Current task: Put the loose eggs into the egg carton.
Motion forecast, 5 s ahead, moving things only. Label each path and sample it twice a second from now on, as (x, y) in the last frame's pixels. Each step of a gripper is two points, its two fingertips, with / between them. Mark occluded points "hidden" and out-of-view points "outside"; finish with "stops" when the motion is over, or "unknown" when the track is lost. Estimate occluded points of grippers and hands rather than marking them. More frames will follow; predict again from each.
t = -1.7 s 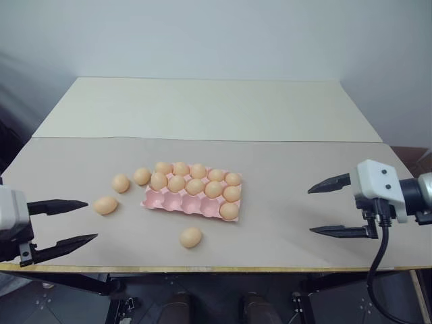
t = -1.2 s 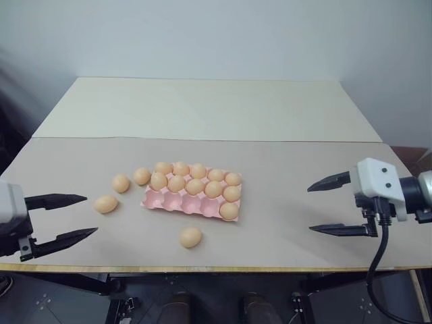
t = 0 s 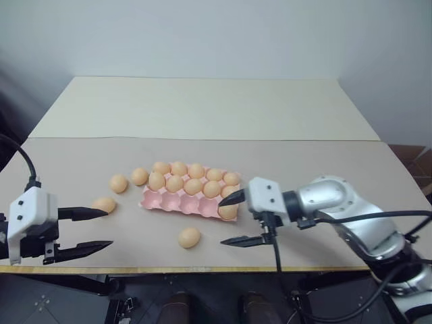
brown egg: (190, 238) (189, 238) (189, 238) (193, 226) (202, 206) (206, 204) stops
left gripper: (109, 213)/(114, 242) (107, 218)/(113, 246) (106, 223)/(111, 251) (102, 224)/(108, 252) (100, 223)/(105, 251) (101, 222)/(107, 250) (101, 222)/(108, 249) (96, 219)/(105, 245) (86, 209)/(99, 233) (81, 194)/(101, 215) (100, 189)/(119, 209)
right gripper: (217, 205)/(220, 242) (204, 214)/(205, 246) (190, 223)/(191, 250) (190, 216)/(189, 237) (199, 191)/(198, 215) (201, 178)/(201, 209) (227, 177)/(228, 214) (239, 181)/(239, 218) (243, 183)/(242, 220) (244, 184)/(243, 220) (245, 187)/(244, 223)

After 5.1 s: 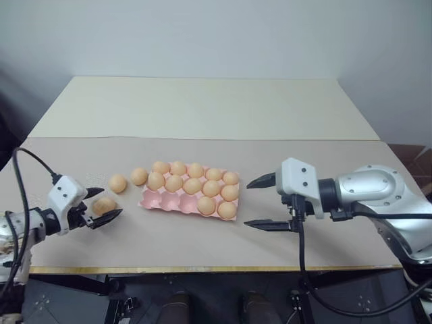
brown egg: (104, 206) (105, 210) (117, 176) (158, 183) (183, 195) (188, 202) stops
left gripper: (105, 190)/(124, 209) (113, 202)/(123, 211) (130, 165)/(139, 180) (172, 175)/(175, 190) (196, 179)/(197, 202) (181, 180)/(182, 210) (128, 188)/(137, 216) (94, 184)/(112, 208) (97, 173)/(120, 191) (115, 174)/(134, 190) (124, 176)/(138, 187)
right gripper: (246, 187)/(244, 223) (249, 184)/(244, 219) (255, 179)/(249, 215) (265, 180)/(254, 215) (270, 180)/(257, 215) (273, 180)/(260, 214) (269, 178)/(259, 213) (265, 178)/(258, 213) (264, 178)/(257, 213) (266, 179)/(259, 213) (268, 179)/(259, 213)

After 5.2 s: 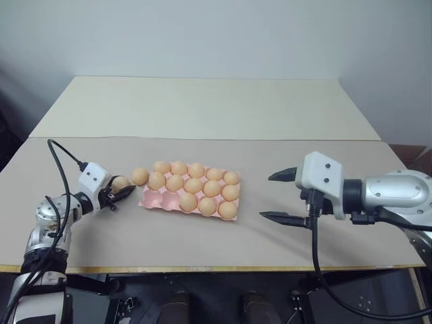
brown egg: (120, 186) (107, 182) (155, 183) (167, 190) (170, 197) stops
left gripper: (125, 178)/(136, 186) (118, 171)/(128, 184) (169, 174)/(173, 190) (173, 178)/(178, 197) (152, 173)/(161, 198) (112, 178)/(128, 203) (79, 182)/(100, 207) (90, 172)/(112, 193) (118, 171)/(136, 189) (138, 168)/(152, 185) (140, 168)/(152, 179)
right gripper: (268, 179)/(259, 213) (268, 180)/(259, 215) (270, 178)/(260, 215) (271, 174)/(258, 211) (273, 175)/(261, 211) (271, 175)/(261, 210) (271, 177)/(263, 213) (270, 177)/(262, 212) (276, 177)/(266, 211) (279, 176)/(268, 209) (280, 174)/(267, 207)

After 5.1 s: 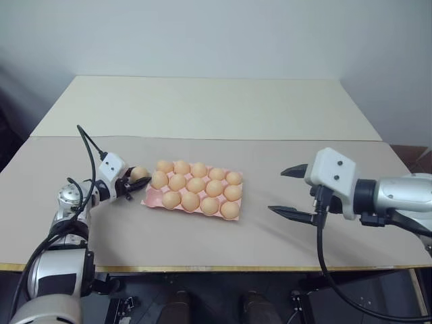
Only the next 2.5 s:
brown egg: (139, 176) (121, 173) (144, 187) (152, 196) stops
left gripper: (140, 168)/(152, 178) (124, 165)/(138, 178) (151, 178)/(158, 196) (156, 168)/(163, 195) (123, 170)/(133, 199) (85, 177)/(99, 208)
right gripper: (280, 174)/(267, 207) (279, 174)/(267, 207) (277, 173)/(263, 206) (279, 173)/(265, 205) (283, 175)/(271, 209) (286, 180)/(277, 214)

